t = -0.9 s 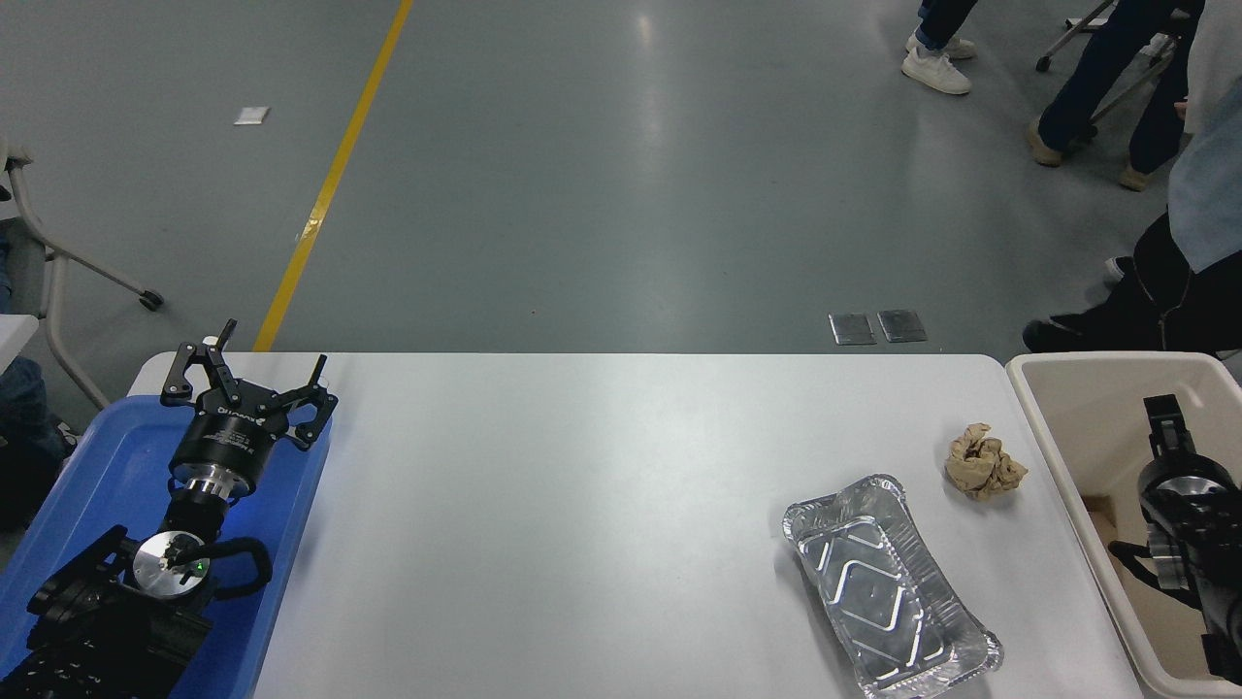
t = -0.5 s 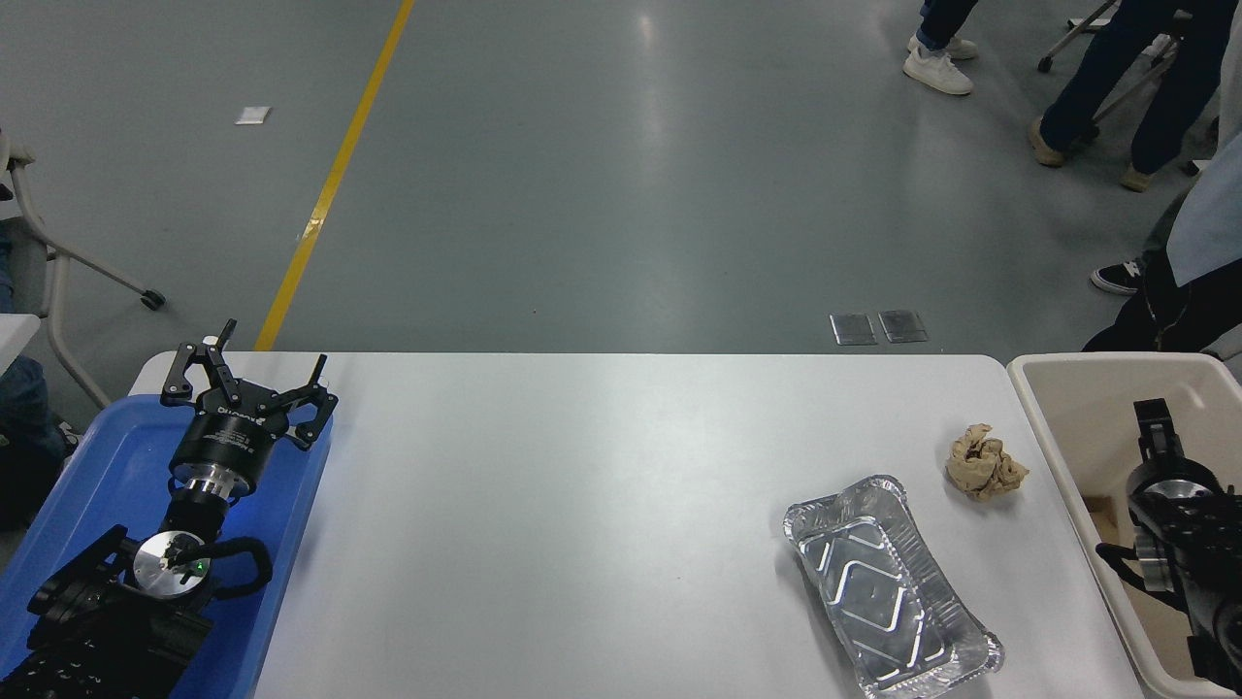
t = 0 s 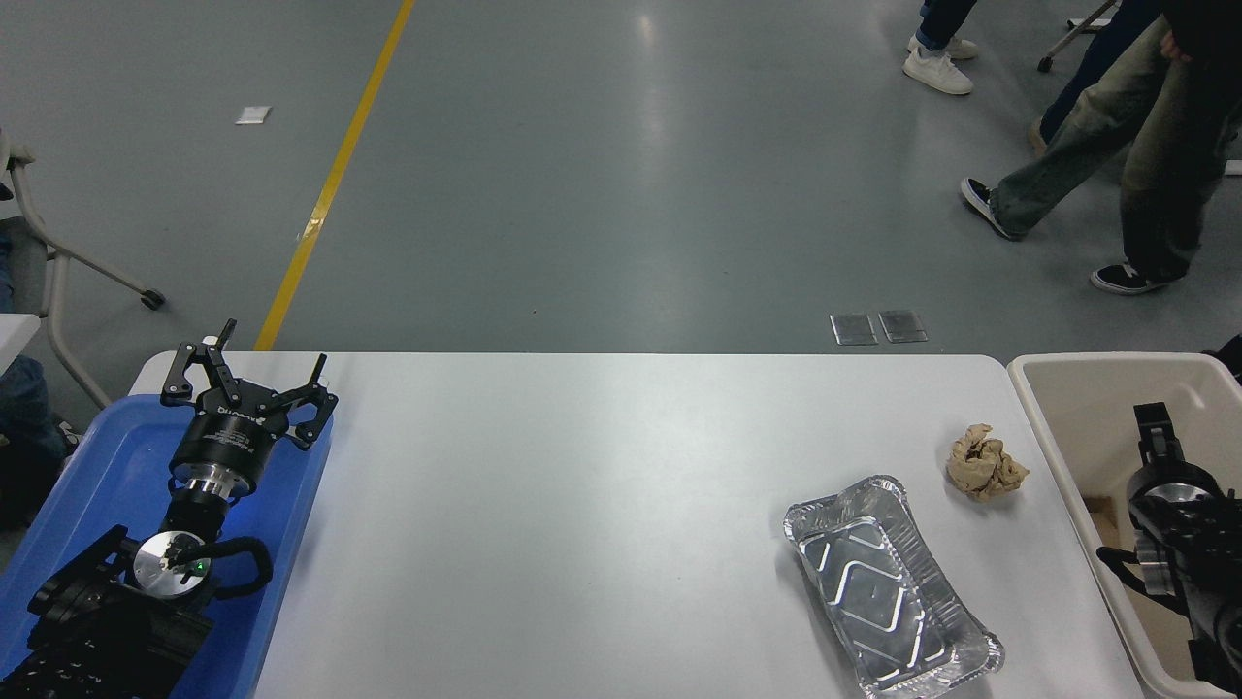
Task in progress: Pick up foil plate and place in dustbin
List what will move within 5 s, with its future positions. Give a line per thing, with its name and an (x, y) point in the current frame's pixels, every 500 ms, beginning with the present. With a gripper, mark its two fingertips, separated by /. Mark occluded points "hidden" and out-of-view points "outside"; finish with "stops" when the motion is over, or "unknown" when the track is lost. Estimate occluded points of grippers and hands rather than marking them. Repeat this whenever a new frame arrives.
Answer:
robot's right gripper: (1153, 422)/(1171, 495) (1154, 418)/(1173, 491) (1120, 366)/(1155, 435) (988, 349)/(1061, 396) (943, 398)/(1039, 434) (934, 385)/(1045, 405) (954, 408)/(1056, 433) (974, 487)/(1060, 517) (934, 559)/(1013, 574) (917, 579)/(935, 580) (911, 567)/(911, 567)

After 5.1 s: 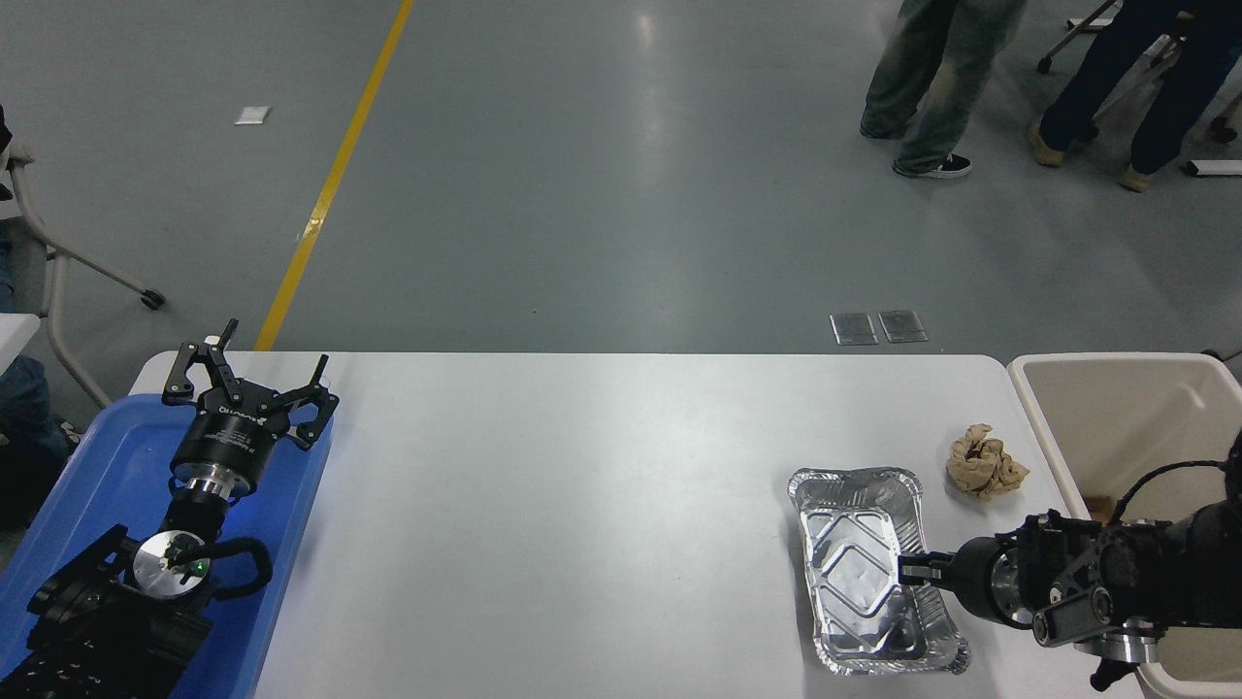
aluminium foil tray: (873, 569) (940, 546) (1008, 483) (1011, 397) (1024, 387) (1096, 373) (1140, 408) (1153, 474) (1139, 507) hidden hidden
robot's right gripper: (911, 564)/(911, 564) (975, 539)/(975, 539) (1045, 445)/(1045, 445) (1026, 363)/(1026, 363) (1037, 378)/(1037, 378) (1131, 386)/(1131, 386) (1195, 438)/(1195, 438) (1200, 496)/(1200, 496) (1181, 500)/outside (1173, 480)/outside (994, 444)/(1070, 472)

